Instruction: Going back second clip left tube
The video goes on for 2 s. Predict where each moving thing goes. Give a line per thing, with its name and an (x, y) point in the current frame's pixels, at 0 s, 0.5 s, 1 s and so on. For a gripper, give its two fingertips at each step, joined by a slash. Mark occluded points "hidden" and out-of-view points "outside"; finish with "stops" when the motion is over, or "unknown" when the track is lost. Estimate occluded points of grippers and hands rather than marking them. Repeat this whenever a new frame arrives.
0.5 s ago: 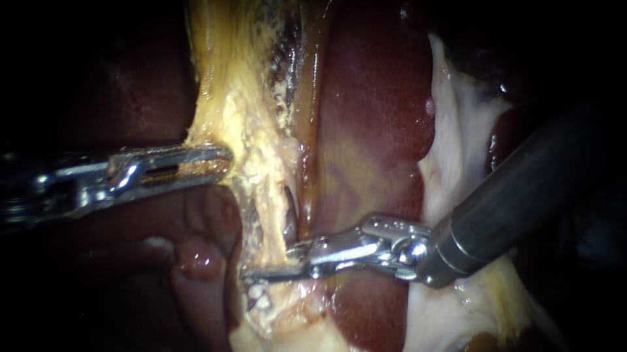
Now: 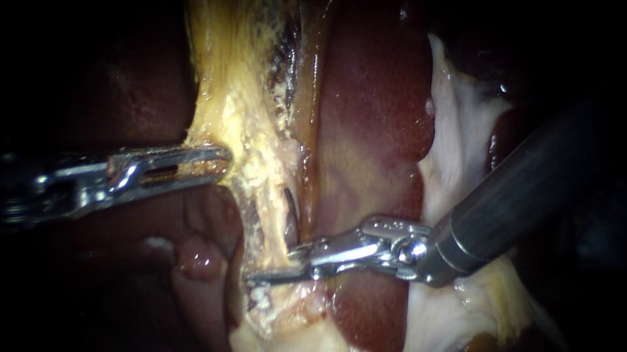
white surgical clip: (273, 273) (279, 258) (278, 257) (280, 257) (288, 258)
yellow gallbladder with tubes: (258, 123) (256, 123) (255, 123) (262, 123) (280, 121)
left gripper: (231, 155)/(230, 169) (228, 155)/(227, 169) (227, 155)/(226, 169) (239, 155)/(238, 168) (269, 153)/(268, 166)
right gripper: (247, 273)/(245, 280) (277, 239)/(280, 280) (327, 207)/(333, 259) (359, 178)/(366, 237) (359, 175)/(368, 237)

